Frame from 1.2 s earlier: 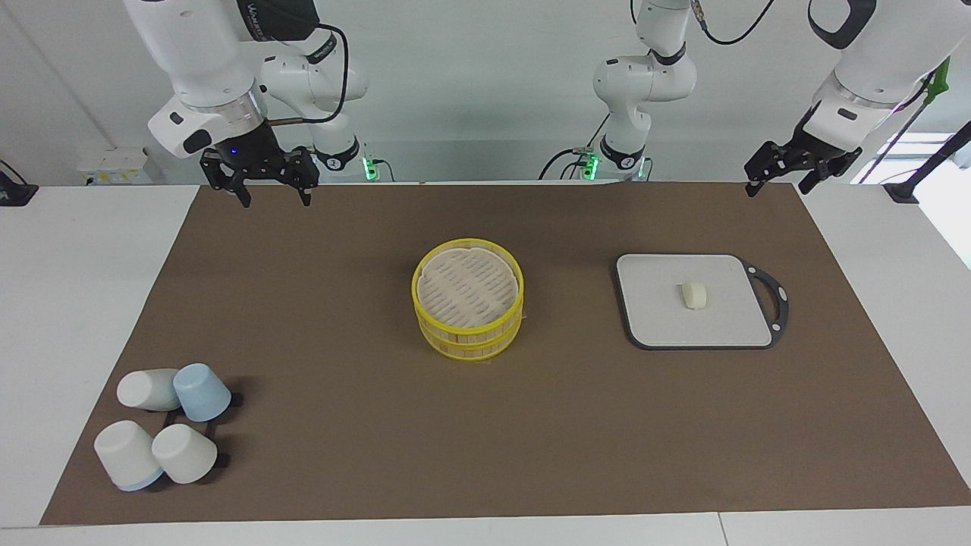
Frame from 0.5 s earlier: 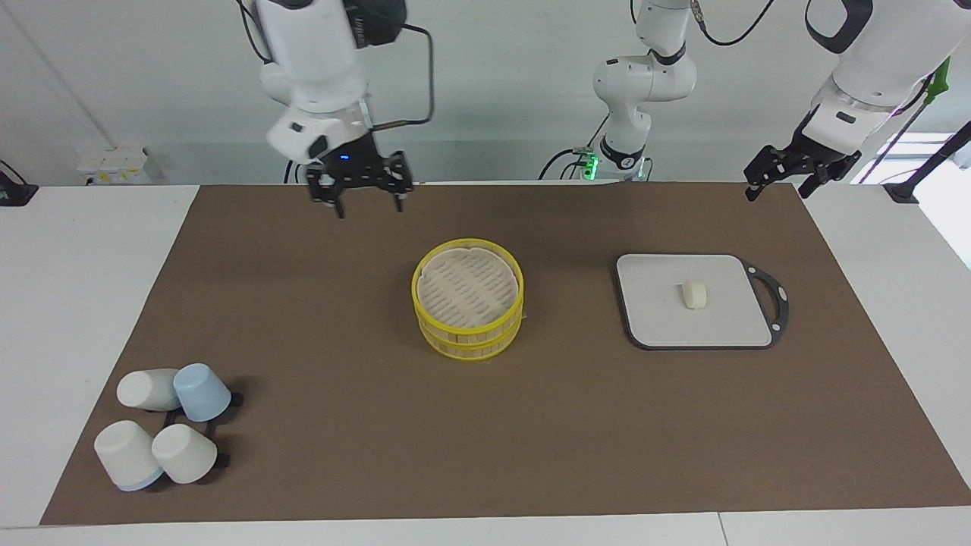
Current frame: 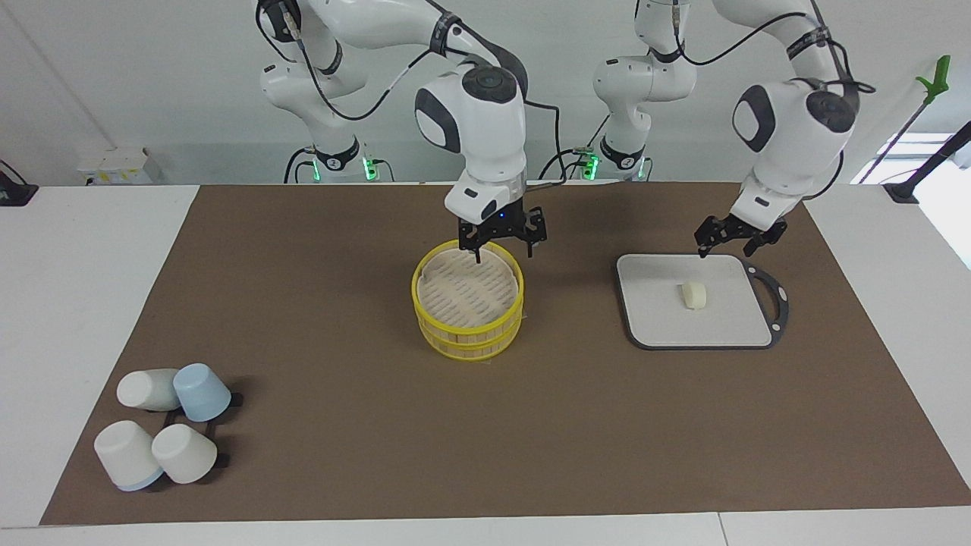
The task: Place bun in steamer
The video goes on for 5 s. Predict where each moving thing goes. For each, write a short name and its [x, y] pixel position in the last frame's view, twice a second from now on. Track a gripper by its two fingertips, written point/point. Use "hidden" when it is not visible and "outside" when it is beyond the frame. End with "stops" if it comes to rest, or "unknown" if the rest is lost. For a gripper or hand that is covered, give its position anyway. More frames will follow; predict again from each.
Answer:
yellow-rimmed woven steamer lid: [469, 290] [469, 290] [468, 290] [435, 285] [318, 277] [214, 277] [202, 280] [248, 283] [353, 286] [457, 295] [467, 290]
small white bun: [693, 296] [693, 296] [696, 294] [701, 284] [643, 279] [533, 295] [487, 308] [485, 309] [485, 309] hidden hidden
robot's left gripper: [699, 260]/[740, 259] [677, 287]/[716, 287] [678, 290]/[693, 291] [696, 276]/[711, 276] [650, 271]/[666, 269] [488, 293]/[503, 291] [473, 308]/[492, 306] [502, 280]/[543, 273] [696, 228]/[741, 224] [740, 218]/[787, 216] [753, 203]/[802, 202]
robot's right gripper: [480, 270]/[526, 265] [492, 281]/[535, 278] [497, 288]/[531, 285] [509, 273]/[514, 273] [357, 258]/[361, 257] [271, 252]/[276, 250] [262, 252]/[266, 250] [335, 261]/[339, 260] [499, 267]/[504, 266] [510, 288]/[514, 288] [520, 284]/[524, 283]

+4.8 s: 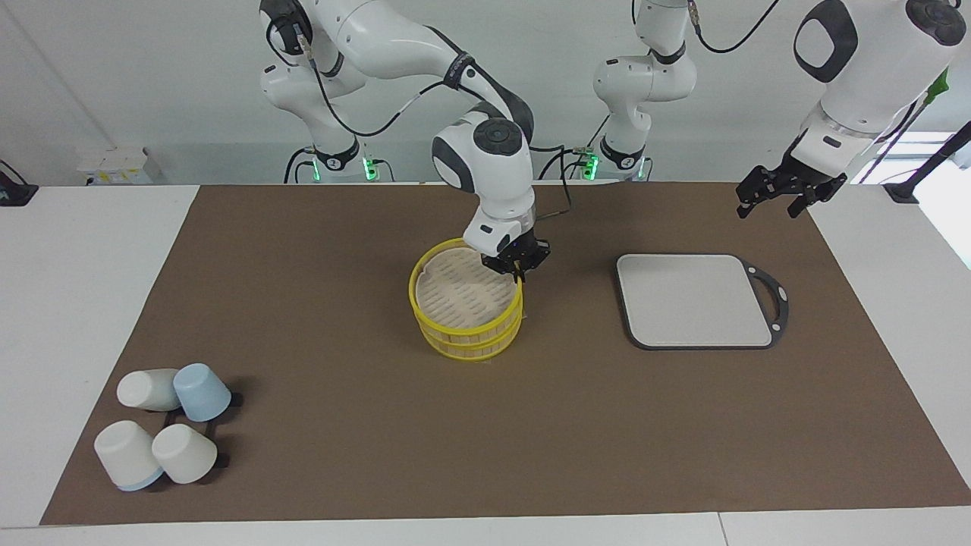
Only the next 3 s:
robot's left gripper: [747, 212]/[794, 210] [759, 198]/[809, 196] [755, 199]/[805, 198] stops
robot's right gripper: [520, 281]/[524, 281] [519, 283]/[525, 282] [486, 279]/[526, 274] [308, 249]/[360, 247] [279, 229]/[332, 229] [247, 226]/[301, 223] [243, 215]/[298, 211]

